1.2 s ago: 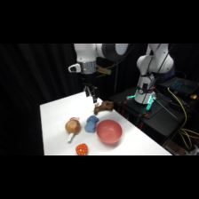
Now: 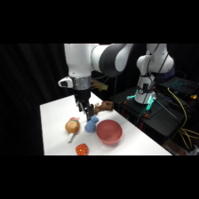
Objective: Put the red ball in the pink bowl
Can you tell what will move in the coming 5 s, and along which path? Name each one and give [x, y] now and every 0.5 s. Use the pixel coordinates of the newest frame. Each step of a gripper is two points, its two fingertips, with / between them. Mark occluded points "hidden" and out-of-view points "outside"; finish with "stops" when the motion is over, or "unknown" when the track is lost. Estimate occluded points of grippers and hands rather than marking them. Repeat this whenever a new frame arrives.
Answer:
red spotted plush ball: [82, 150] [82, 150] [82, 150] [82, 150] [81, 150] [80, 148] [78, 143] [82, 134] [91, 123] [97, 114] [102, 114]
black robot gripper: [89, 120]/[81, 111] [86, 136]/[78, 126] [84, 149]/[77, 139] [85, 154]/[79, 144] [84, 153]/[80, 147] [82, 149]/[79, 146] [80, 144]/[78, 140] [83, 134]/[81, 131] [92, 122]/[89, 120] [98, 115]/[96, 112] [103, 115]/[101, 113]

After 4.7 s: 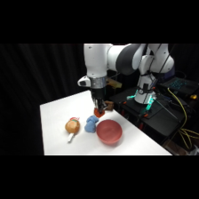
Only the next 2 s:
red spotted plush ball: [99, 112] [104, 117] [107, 122] [108, 127] [109, 131]
black robot gripper: [100, 113]/[98, 110] [105, 117]/[103, 115] [108, 122]/[106, 120] [111, 125]/[105, 121] [115, 128]/[105, 120]

